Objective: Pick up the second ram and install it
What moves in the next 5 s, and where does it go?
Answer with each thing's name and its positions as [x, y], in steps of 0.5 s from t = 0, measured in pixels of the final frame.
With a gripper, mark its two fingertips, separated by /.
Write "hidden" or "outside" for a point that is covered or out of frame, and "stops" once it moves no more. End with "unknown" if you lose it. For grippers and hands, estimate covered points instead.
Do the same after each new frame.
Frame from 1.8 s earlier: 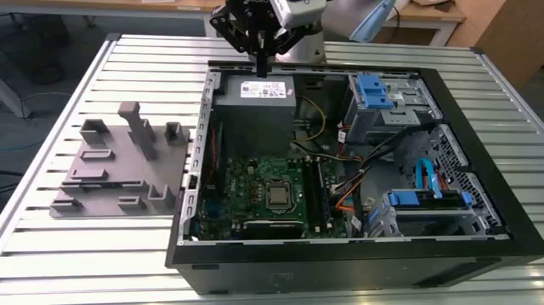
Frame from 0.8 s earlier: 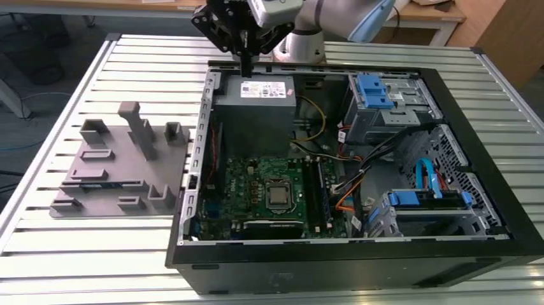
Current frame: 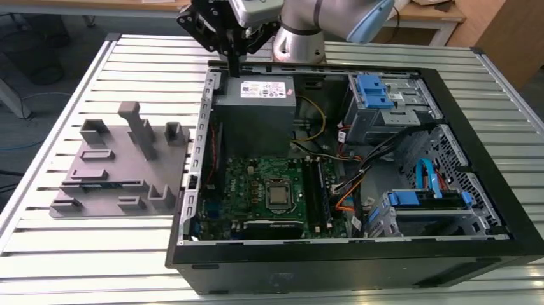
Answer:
gripper: [238, 75]/[238, 75] [233, 75]/[232, 75] [227, 74]/[227, 74] [223, 74]/[223, 74] [218, 74]/[218, 74] [211, 74]/[211, 74] [202, 75]/[201, 75] [192, 76]/[192, 76] [185, 76]/[185, 76] [175, 77]/[175, 77] [169, 78]/[169, 78]

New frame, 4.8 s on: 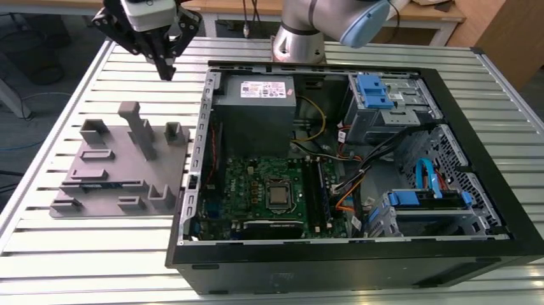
gripper: [171, 77]/[171, 77] [165, 78]/[165, 78] [161, 79]/[161, 79] [158, 80]/[157, 80] [154, 81]/[154, 81] [152, 83]/[151, 83] [149, 84]/[149, 84] [147, 85]/[146, 85] [145, 87]/[144, 87] [143, 89]/[142, 89] [141, 91]/[141, 91]

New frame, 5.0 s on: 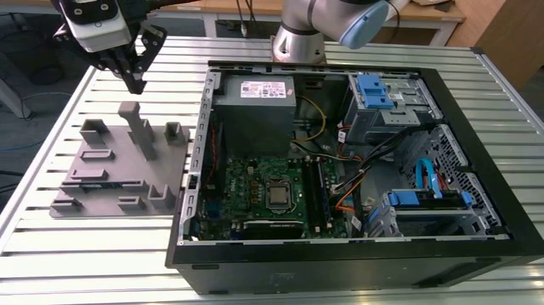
gripper: [141, 91]/[141, 91] [140, 93]/[139, 93] [138, 96]/[138, 96] [137, 98]/[137, 98] [136, 101]/[136, 101] [135, 103]/[135, 103] [134, 106]/[134, 106] [135, 108]/[134, 108] [136, 112]/[136, 112] [136, 115]/[135, 115] [131, 118]/[131, 118]

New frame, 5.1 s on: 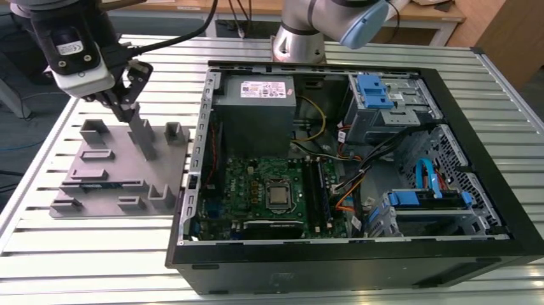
gripper: [130, 119]/[130, 119] [125, 120]/[124, 120] [119, 121]/[119, 121] [117, 123]/[116, 123] [115, 124]/[115, 124] [115, 125]/[115, 125] [115, 127]/[115, 127] [116, 129]/[116, 129] [116, 131]/[116, 131] [117, 133]/[116, 133] [117, 136]/[117, 136]

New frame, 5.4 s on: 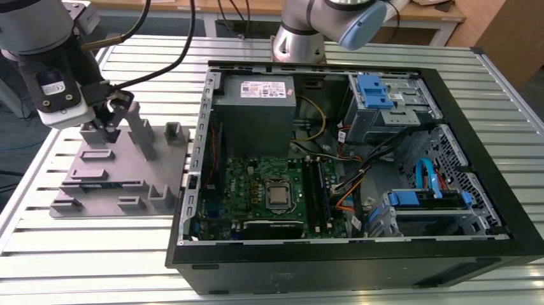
gripper: [115, 138]/[115, 138] [110, 141]/[110, 141] [107, 145]/[107, 145] [106, 147]/[105, 147] [102, 149]/[102, 149] [100, 150]/[99, 150] [99, 152]/[98, 152] [98, 154]/[98, 154] [98, 155]/[97, 155] stops

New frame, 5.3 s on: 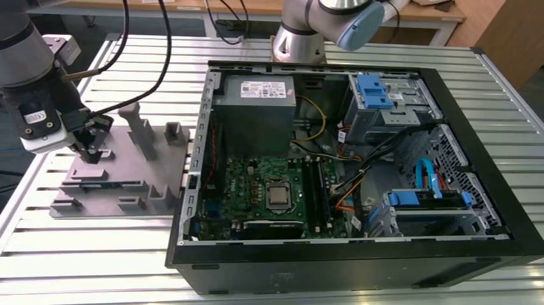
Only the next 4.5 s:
gripper: [97, 159]/[96, 159] [97, 161]/[96, 161] [97, 162]/[96, 162] [97, 164]/[97, 164] [97, 165]/[97, 165] [98, 166]/[98, 166] [99, 168]/[99, 168] [100, 170]/[100, 170] stops

